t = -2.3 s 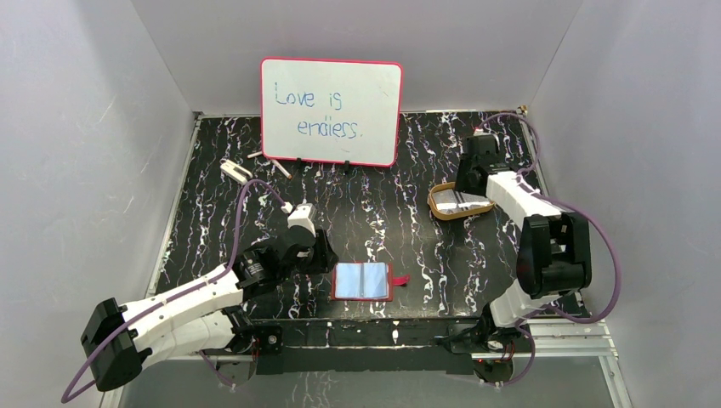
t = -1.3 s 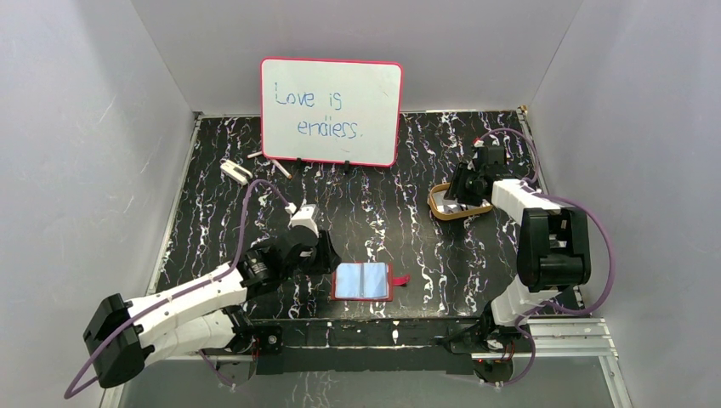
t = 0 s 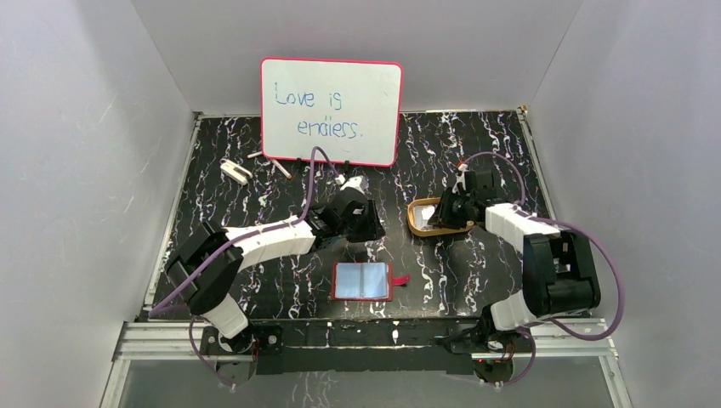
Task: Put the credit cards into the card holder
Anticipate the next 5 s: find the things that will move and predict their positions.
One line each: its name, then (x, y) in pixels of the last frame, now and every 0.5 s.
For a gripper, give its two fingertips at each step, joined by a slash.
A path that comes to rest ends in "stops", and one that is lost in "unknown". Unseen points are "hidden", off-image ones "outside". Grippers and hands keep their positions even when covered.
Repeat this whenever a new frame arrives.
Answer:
orange oval tray: (440, 216) (439, 225) (436, 232) (434, 237) (433, 237) (433, 237) (433, 239) stops
silver credit card: (431, 216) (429, 227) (427, 233) (425, 239) stops
robot's left gripper: (372, 234)/(384, 233) (382, 237)/(399, 236) (390, 236)/(407, 234) (395, 236)/(403, 235) stops
robot's right gripper: (429, 222)/(434, 223) (422, 235)/(427, 237) (408, 246)/(413, 247) (414, 229)/(422, 231) (419, 232)/(428, 234) stops

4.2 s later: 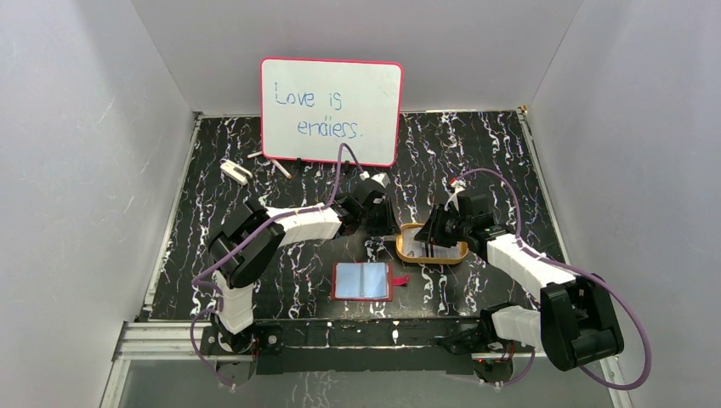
silver credit card: (421, 242) (421, 242) (421, 242) (421, 242) (421, 243) (420, 243) (421, 242) (420, 240) (419, 236) (414, 225) (410, 220)
robot's left gripper: (397, 233)/(400, 233) (397, 233)/(400, 233) (397, 233)/(400, 233) (397, 233)/(400, 233) (397, 233)/(400, 233) (397, 233)/(400, 232) (398, 233)/(401, 233) (398, 233)/(401, 233) (395, 232)/(399, 232) (384, 211)/(402, 208) (391, 218)/(397, 212)
robot's right gripper: (415, 237)/(421, 238) (418, 232)/(427, 235) (415, 234)/(423, 237) (416, 235)/(425, 238) (417, 239)/(422, 241) (416, 238)/(419, 239) (408, 237)/(410, 238) (413, 242)/(416, 244) (419, 236)/(419, 236) (420, 225)/(420, 225) (412, 219)/(412, 219)

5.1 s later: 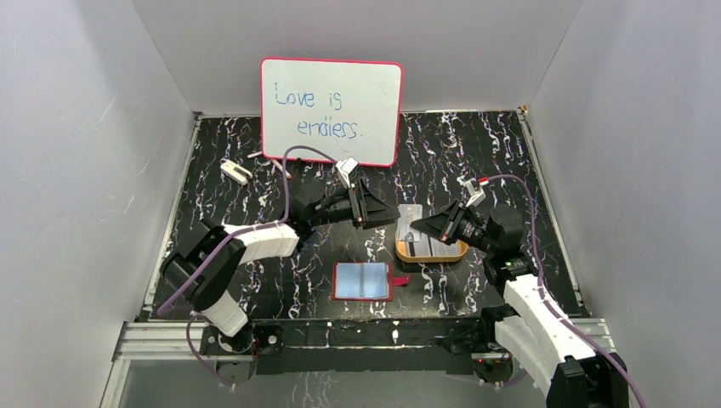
robot's left gripper: (395, 219)/(399, 214) (403, 223)/(407, 218) stops
robot's right gripper: (413, 222)/(413, 222) (414, 220)/(414, 220) (412, 225)/(415, 227) (415, 231)/(415, 231) (416, 233)/(418, 234) (418, 223)/(423, 225) (424, 217)/(428, 220) (421, 216)/(425, 218) (421, 217)/(424, 218) (421, 220)/(423, 221) (413, 224)/(416, 226)

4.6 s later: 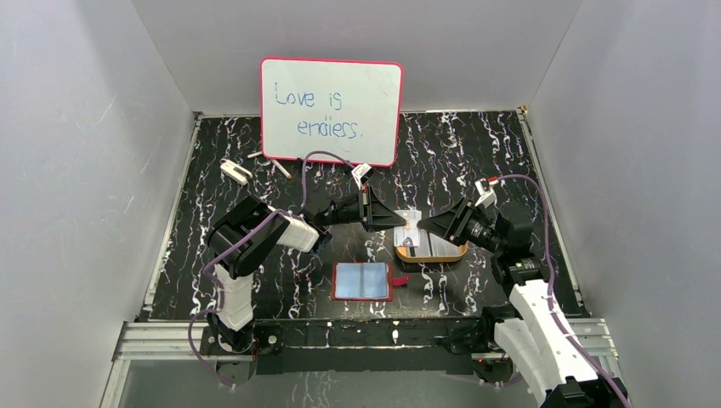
silver credit card: (407, 228) (417, 221) (426, 214) (429, 220) (426, 235) (426, 240) stops
robot's left gripper: (407, 223)/(406, 222) (407, 223)/(407, 222) (400, 232)/(403, 221) (351, 226)/(372, 217) (336, 239)/(360, 230) (336, 242)/(360, 234) stops
robot's right gripper: (419, 221)/(424, 224) (411, 229)/(413, 231) (421, 213)/(421, 213) (421, 239)/(421, 239) (413, 243)/(413, 243) (409, 242)/(422, 243) (412, 242)/(431, 244) (419, 240)/(437, 241) (431, 243)/(447, 244) (421, 246)/(439, 247) (428, 245)/(435, 245)

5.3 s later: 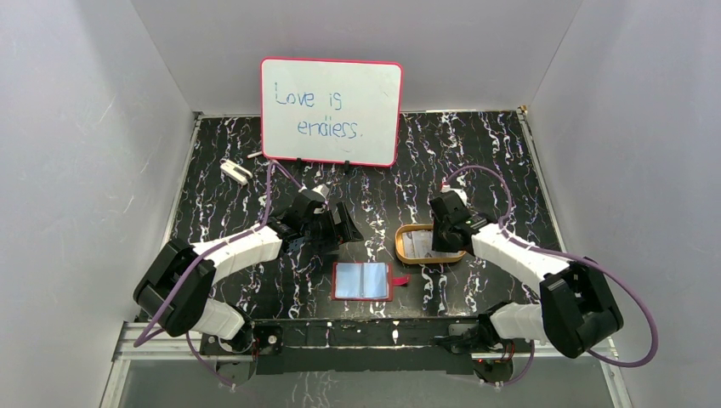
silver credit card: (430, 242) (430, 243) (429, 243) (429, 243) (431, 242) (433, 240) (435, 238) (427, 229) (402, 218) (385, 213) (382, 216)
silver credit card: (434, 243) (433, 243) (432, 243) (431, 243) (433, 242) (434, 240) (436, 239) (428, 231) (403, 223) (387, 218) (385, 219)
robot's left gripper: (339, 247)/(362, 238) (339, 247)/(362, 238) (344, 244)/(365, 236) (349, 241)/(369, 233) (349, 242)/(370, 233) (349, 242)/(369, 234) (347, 240)/(368, 232) (347, 230)/(369, 222) (359, 213)/(372, 210) (374, 213)/(379, 210) (378, 211)/(378, 211)
robot's right gripper: (436, 246)/(440, 247) (424, 236)/(440, 240) (424, 236)/(436, 241) (425, 241)/(433, 244) (430, 243)/(430, 243) (437, 240)/(437, 240) (443, 234)/(443, 234) (437, 220)/(437, 220) (410, 205)/(410, 205) (395, 211)/(395, 211) (393, 214)/(393, 214)

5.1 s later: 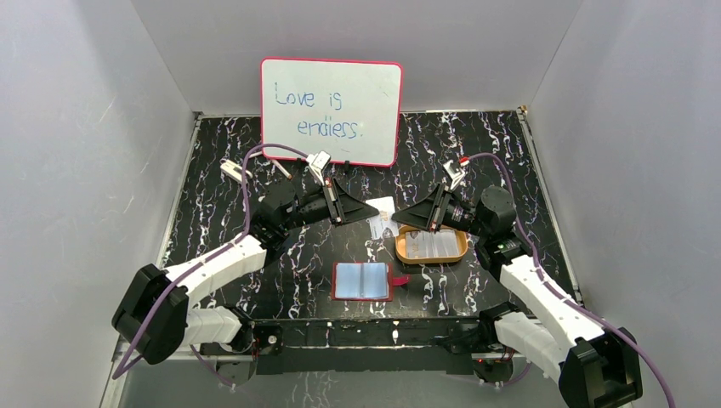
silver credit card: (384, 219) (385, 221) (384, 222) (385, 221) (385, 223) (385, 224) (385, 224) (385, 224) (385, 224) (396, 253) (425, 321)
robot's right gripper: (392, 214)/(393, 215) (386, 219)/(386, 219) (386, 219)/(386, 219) (388, 218)/(388, 218) (388, 220)/(388, 220) (388, 221)/(388, 221) (388, 222)/(388, 222) (388, 223)/(388, 223) (388, 222)/(388, 222) (388, 226)/(388, 226) (390, 229)/(391, 229)

